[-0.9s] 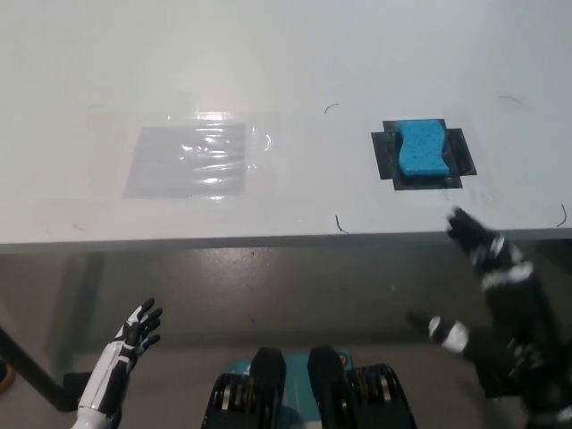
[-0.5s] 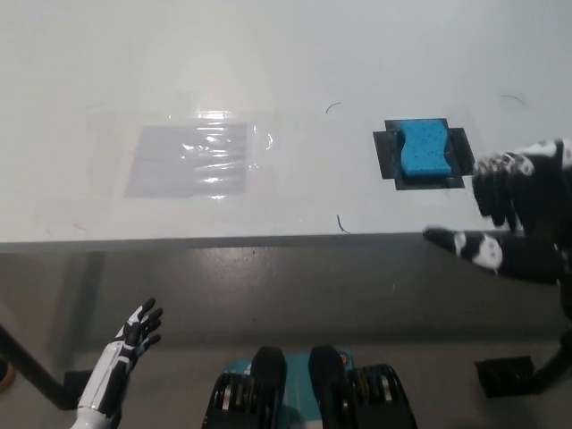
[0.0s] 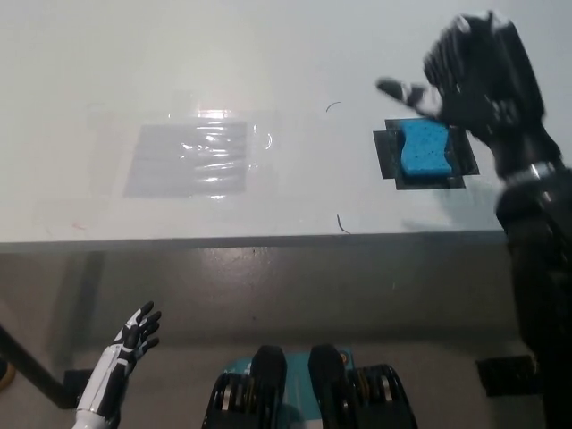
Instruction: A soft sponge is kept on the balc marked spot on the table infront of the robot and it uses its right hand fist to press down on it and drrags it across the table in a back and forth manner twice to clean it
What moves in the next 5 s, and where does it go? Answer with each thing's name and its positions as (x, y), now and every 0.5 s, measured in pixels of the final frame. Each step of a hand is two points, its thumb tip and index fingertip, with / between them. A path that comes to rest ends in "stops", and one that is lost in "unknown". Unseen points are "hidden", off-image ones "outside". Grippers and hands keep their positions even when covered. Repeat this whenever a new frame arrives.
blue sponge: (425, 147) (426, 147) (425, 147) (425, 147) (420, 148) (333, 163) (324, 165) (441, 156) (523, 161) (523, 161) (419, 159)
left robot hand: (136, 326)/(151, 302) (135, 331)/(151, 307) (133, 352)/(149, 327) (140, 356)/(156, 332) (143, 352)/(159, 327) (142, 345)/(158, 320) (140, 342)/(156, 317) (139, 340)/(155, 315) (137, 337)/(152, 312) stops
right robot hand: (377, 84)/(434, 80) (362, 32)/(418, 30) (375, 87)/(427, 91) (379, 121)/(428, 126) (371, 131)/(419, 134) (282, 146)/(331, 146) (275, 154)/(320, 150) (405, 150)/(442, 145) (479, 147)/(523, 150) (480, 147)/(523, 151) (377, 148)/(421, 148)

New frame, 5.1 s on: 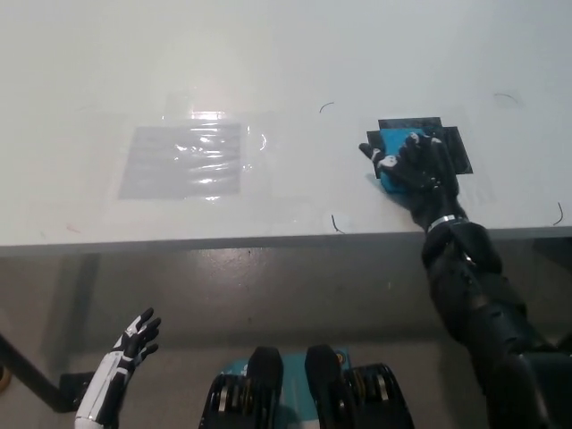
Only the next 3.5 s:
left robot hand: (136, 334)/(151, 309) (136, 334)/(151, 308) (135, 345)/(150, 320) (135, 350)/(150, 327) (134, 344)/(149, 321) (132, 336)/(147, 312) (133, 328)/(148, 304) (134, 324)/(149, 299)
right robot hand: (359, 147)/(407, 148) (348, 159)/(391, 150) (371, 149)/(421, 77) (379, 206)/(433, 108) (399, 373)/(456, 249) (398, 349)/(450, 276) stops

